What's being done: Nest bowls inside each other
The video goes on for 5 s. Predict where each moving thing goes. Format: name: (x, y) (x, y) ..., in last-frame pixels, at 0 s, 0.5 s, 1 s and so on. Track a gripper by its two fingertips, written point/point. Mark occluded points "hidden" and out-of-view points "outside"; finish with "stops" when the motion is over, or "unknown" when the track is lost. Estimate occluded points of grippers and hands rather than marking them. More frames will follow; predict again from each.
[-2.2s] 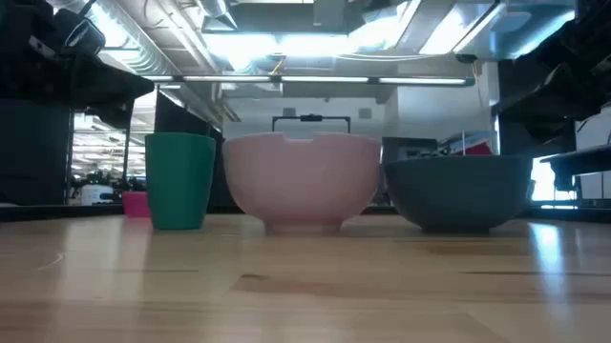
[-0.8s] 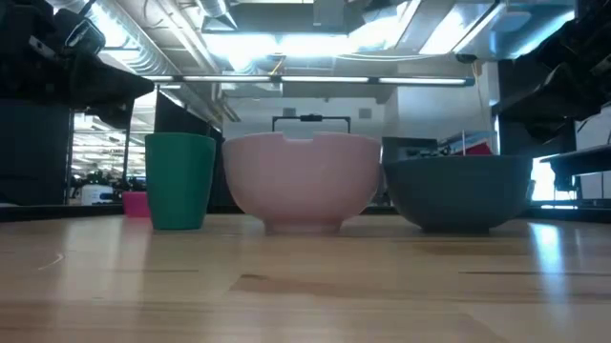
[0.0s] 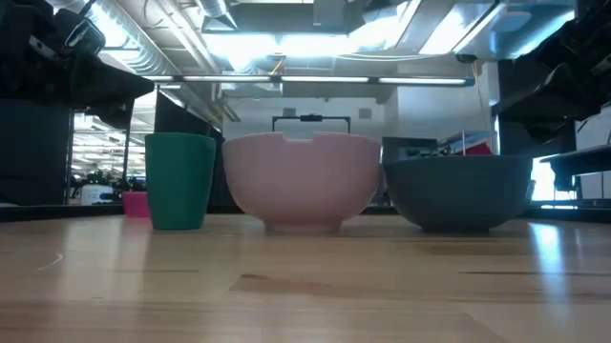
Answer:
robot's left gripper: (152, 86)/(152, 86) (152, 86)/(152, 86) (152, 86)/(152, 86) (152, 86)/(152, 86) (152, 86)/(152, 86) (152, 85)/(152, 85) (153, 81)/(153, 81) (165, 31)/(165, 31) outside outside outside
robot's right gripper: (497, 106)/(497, 106) (497, 106)/(497, 106) (497, 106)/(497, 106) (493, 105)/(493, 105) (491, 106)/(491, 106) (492, 107)/(492, 107) (490, 107)/(490, 107) (481, 84)/(481, 84) outside outside (425, 21)/(425, 23)

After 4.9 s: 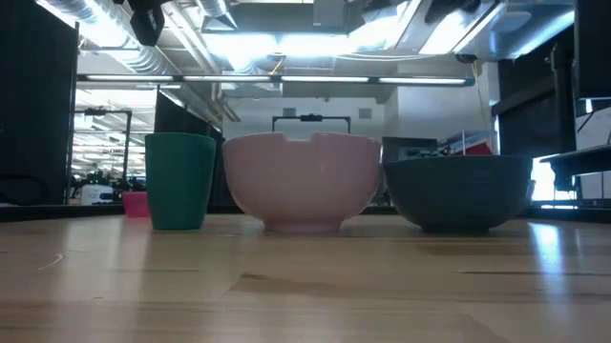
dark gray-green bowl: (457, 193) (457, 193) (457, 193) (457, 193) (457, 193) (472, 190) (420, 116) (346, 101) (302, 145) hidden hidden
robot's right gripper: (423, 14)/(423, 15) (422, 50)/(423, 58) (443, 88)/(443, 96) (457, 132)/(458, 140) (470, 178)/(472, 181) (463, 179)/(463, 180) (418, 98)/(418, 98) (325, 103)/(325, 103) (310, 153)/(310, 153) (307, 154)/(310, 158) (326, 124)/(328, 131)

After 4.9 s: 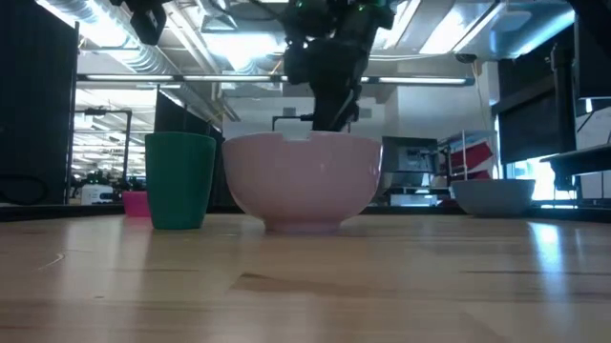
light blue-gray bowl: (493, 197) (493, 197) (493, 197) (493, 197) (492, 197) (484, 191) (453, 168) (422, 144) (375, 93) (318, 82) (316, 112)
robot's left gripper: outside outside outside outside outside outside outside outside (189, 8)/(189, 8) (189, 4)/(189, 4) (187, 2)/(187, 2)
robot's right gripper: (313, 129)/(317, 137) (403, 128)/(406, 132) (465, 141)/(473, 141) (466, 156)/(474, 156) (459, 178)/(467, 178) (477, 192)/(480, 192) (467, 178)/(467, 178) (409, 132)/(409, 132) (366, 71)/(366, 71) (318, 62)/(318, 62) (304, 90)/(304, 90)

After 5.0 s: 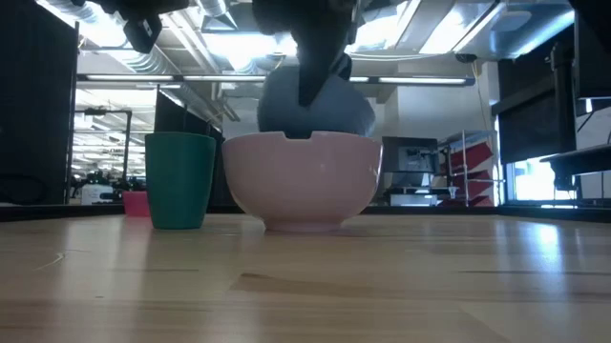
light blue-gray bowl: (316, 112) (317, 127) (308, 147) (306, 154) stops
robot's right gripper: (304, 90)/(304, 90) (304, 108)/(304, 108) (298, 101)/(300, 108) (321, 57)/(323, 72) outside/(408, 7) outside outside outside outside outside outside

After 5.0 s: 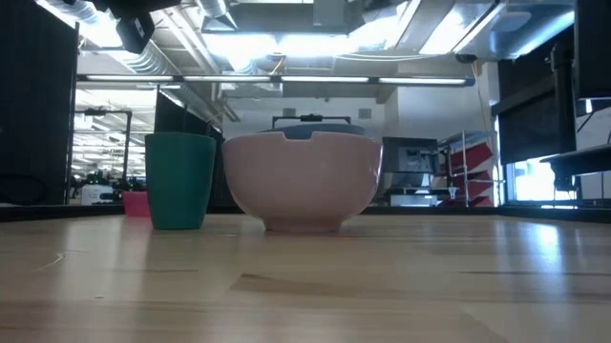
medium rose-pink bowl: hidden (609, 36) (489, 40) (386, 62) (349, 94) (311, 125) (302, 131) (304, 135) (305, 146) stops
robot's left gripper: outside outside outside (178, 6)/(178, 6) (175, 13)/(175, 13) (177, 5)/(177, 5) (178, 4)/(178, 4) (178, 4)/(178, 4) (178, 3)/(178, 3) (192, 31)/(192, 31) (180, 85)/(186, 83)
robot's right gripper: outside outside (478, 73)/(478, 73) (344, 77)/(344, 77) (323, 116)/(323, 116) (316, 132)/(316, 132) (313, 135)/(313, 136) (305, 112)/(310, 121) (299, 72)/(305, 85) (363, 3)/(368, 13) outside

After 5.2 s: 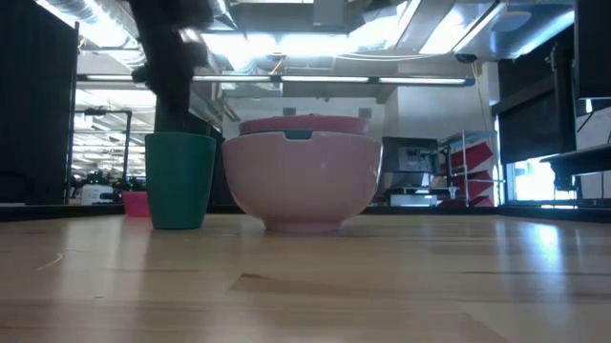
small hot-pink bowl: (145, 204) (145, 204) (145, 204) (145, 204) (146, 204) (147, 204) (172, 184) (223, 97) (272, 51) (296, 69) (313, 113)
robot's left gripper: (176, 115)/(184, 114) (168, 153)/(176, 154) (170, 174)/(178, 176) (170, 183)/(178, 185) (171, 192)/(179, 194) (177, 206)/(181, 207) (177, 188)/(177, 188) (223, 91)/(223, 91) (270, 39)/(270, 39) (292, 59)/(292, 59) (304, 107)/(304, 107)
robot's right gripper: outside outside outside outside outside outside outside outside (493, 12)/(498, 24) (499, 5)/(502, 18) (503, 0)/(506, 15)

